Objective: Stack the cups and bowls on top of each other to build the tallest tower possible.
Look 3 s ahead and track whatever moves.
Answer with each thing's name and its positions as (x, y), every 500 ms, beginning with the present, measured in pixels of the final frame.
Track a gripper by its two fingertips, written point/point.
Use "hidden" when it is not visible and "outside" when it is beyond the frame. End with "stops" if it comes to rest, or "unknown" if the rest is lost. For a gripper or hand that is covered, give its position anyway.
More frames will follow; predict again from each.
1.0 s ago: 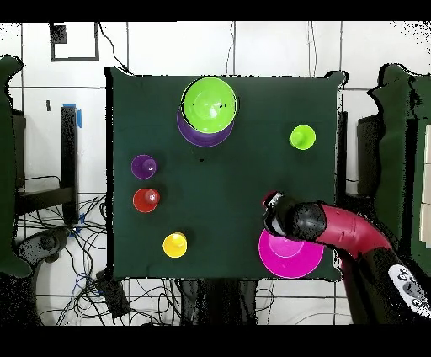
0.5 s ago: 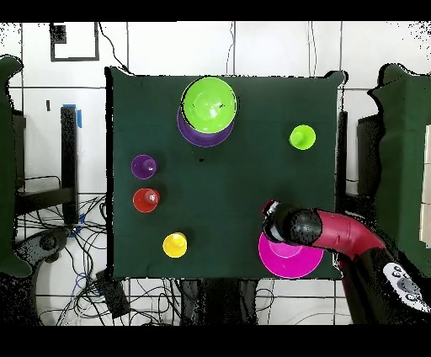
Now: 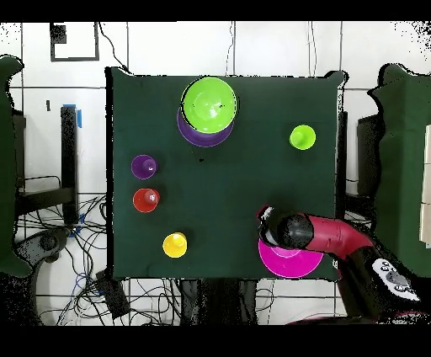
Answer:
gripper: (265, 213)/(275, 221) (265, 217)/(274, 224) (264, 220)/(273, 227) (264, 220)/(272, 227) (271, 221)/(273, 223) (275, 220)/(277, 221) (279, 216)/(280, 217)

